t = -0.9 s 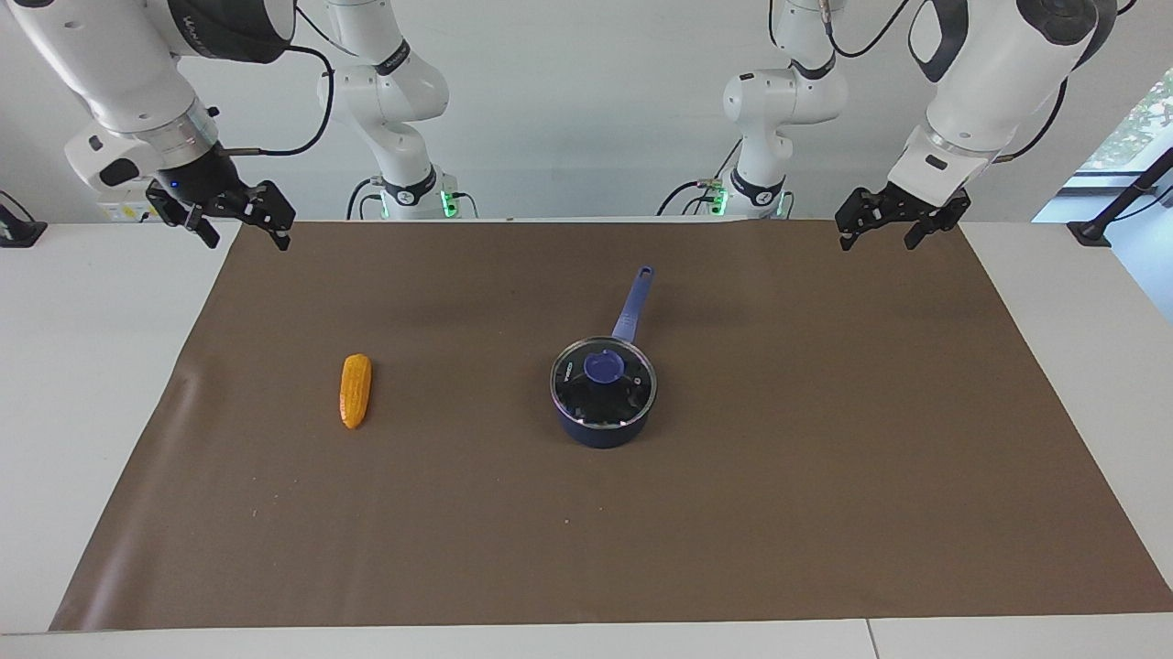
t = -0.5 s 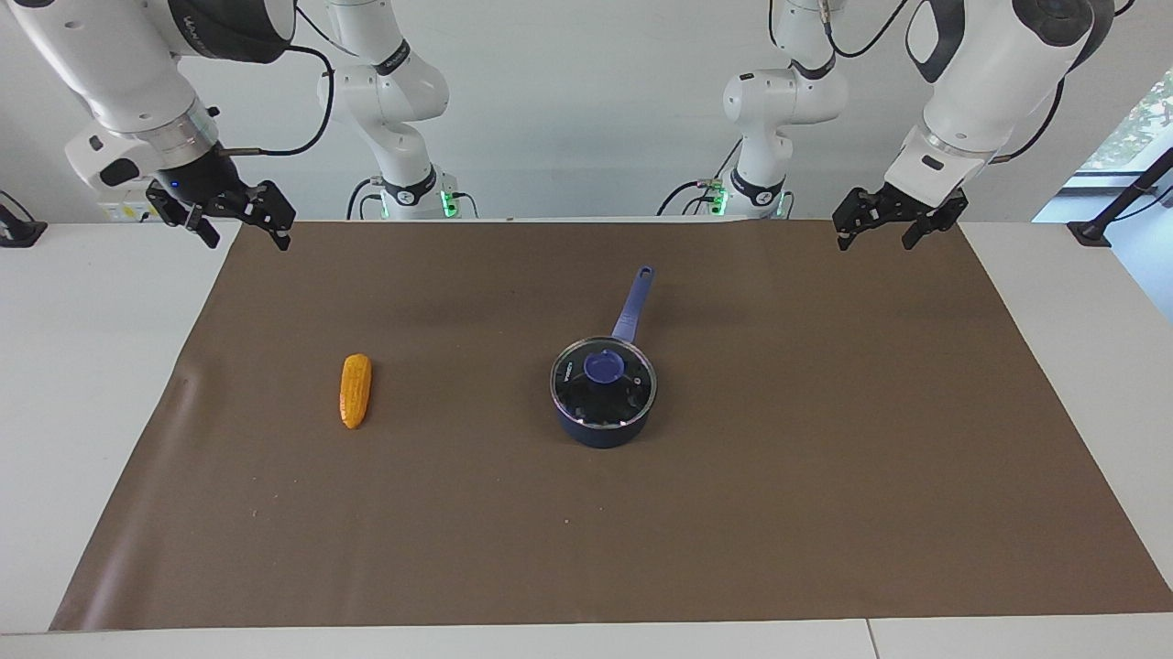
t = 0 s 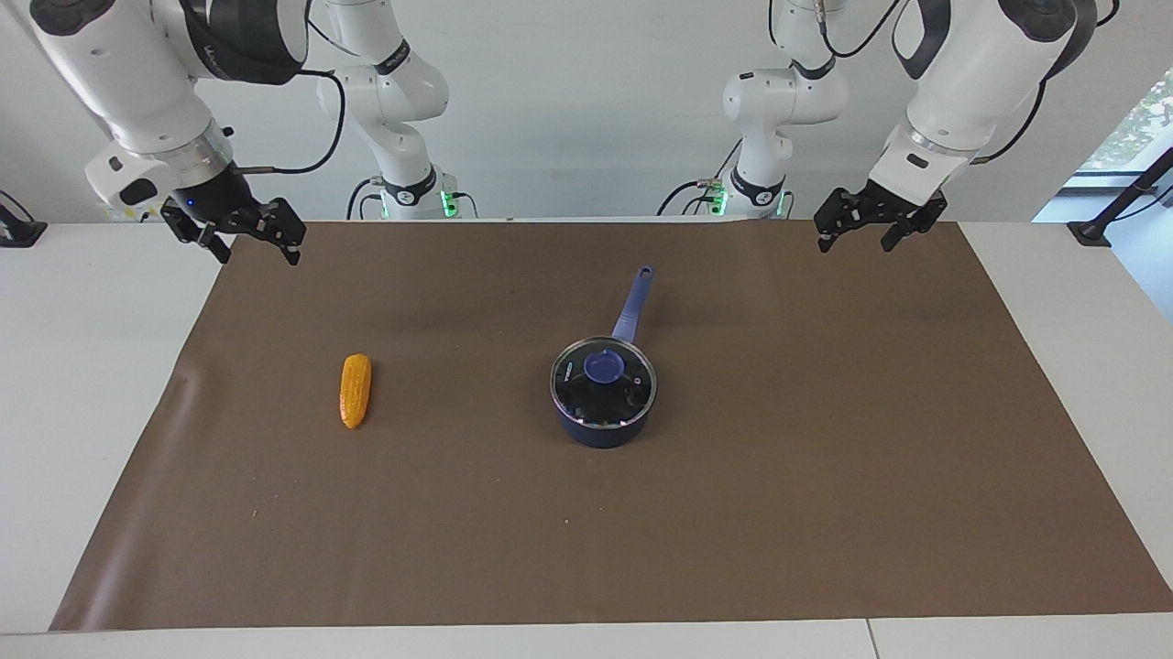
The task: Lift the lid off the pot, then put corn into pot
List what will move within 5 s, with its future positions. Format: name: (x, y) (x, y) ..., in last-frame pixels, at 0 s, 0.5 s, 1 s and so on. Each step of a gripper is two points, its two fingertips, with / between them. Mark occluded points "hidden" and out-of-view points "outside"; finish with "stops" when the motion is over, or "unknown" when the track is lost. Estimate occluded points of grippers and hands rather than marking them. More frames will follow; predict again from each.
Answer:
yellow corn cob: (356, 390) (356, 390) (356, 390) (356, 390) (356, 390) (356, 384) (357, 383) (357, 383) (357, 383) (383, 380) (498, 366)
glass lid with blue knob: (603, 381) (603, 381) (603, 381) (603, 381) (603, 381) (603, 381) (603, 381) (603, 381) (605, 378) (652, 354) (787, 350)
robot's left gripper: (824, 248)/(883, 246) (670, 304)/(727, 296) (595, 370)/(647, 355) (580, 371)/(632, 356) (579, 375)/(629, 360) (580, 377)/(626, 362) (579, 375)/(619, 362) (582, 375)/(618, 364) (584, 370)/(619, 358) (617, 339)/(654, 325) (774, 334)/(815, 326)
robot's right gripper: (228, 260)/(293, 261) (302, 336)/(358, 335) (324, 376)/(375, 373) (339, 382)/(370, 379) (347, 378)/(368, 376) (346, 367)/(369, 364) (347, 367)/(370, 364) (347, 367)/(370, 364) (347, 367)/(370, 364) (363, 365)/(386, 362) (487, 350)/(511, 350)

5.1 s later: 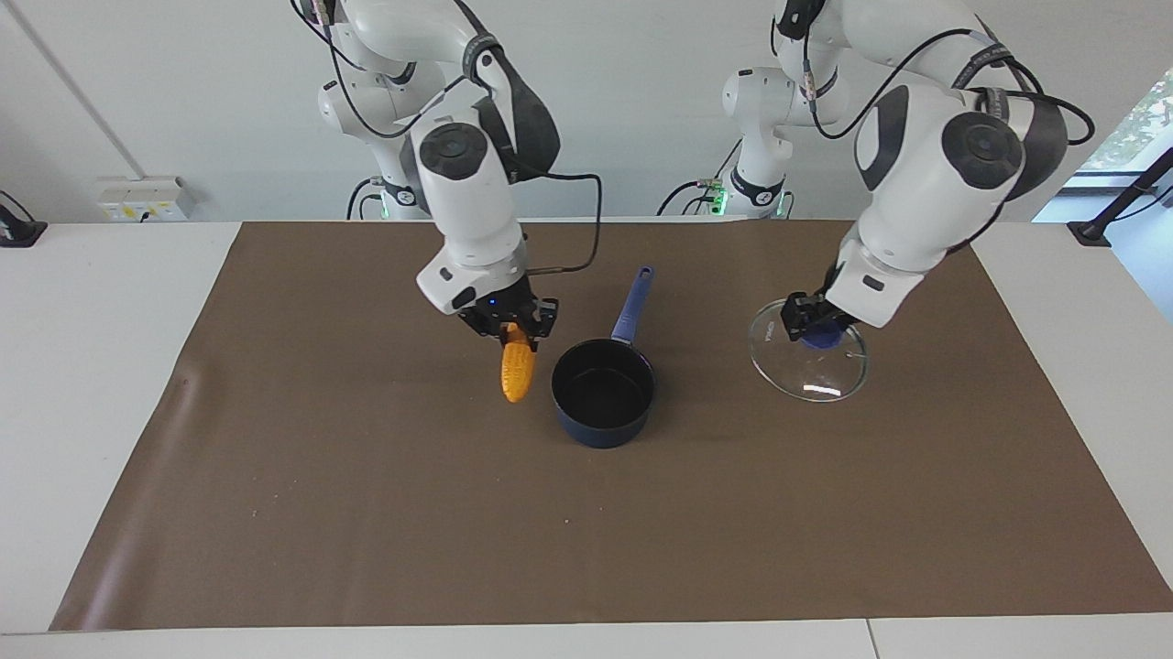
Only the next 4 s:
yellow corn cob: (517, 364) (597, 373) (610, 380) (605, 386) (600, 392) stops
glass lid with blue knob: (808, 350) (841, 368) (844, 375) (839, 378) stops
robot's left gripper: (794, 336)/(834, 330) (844, 356)/(881, 354) (823, 368)/(857, 366) (822, 371)/(856, 369) (820, 373)/(867, 371) (850, 329)/(907, 328) (857, 259)/(918, 257) stops
robot's right gripper: (508, 348)/(531, 349) (603, 360)/(625, 359) (589, 378)/(611, 378) (588, 384)/(610, 384) (534, 374)/(590, 376) (345, 279)/(412, 278) (247, 264)/(311, 265) (227, 258)/(295, 255) (230, 252)/(298, 248)

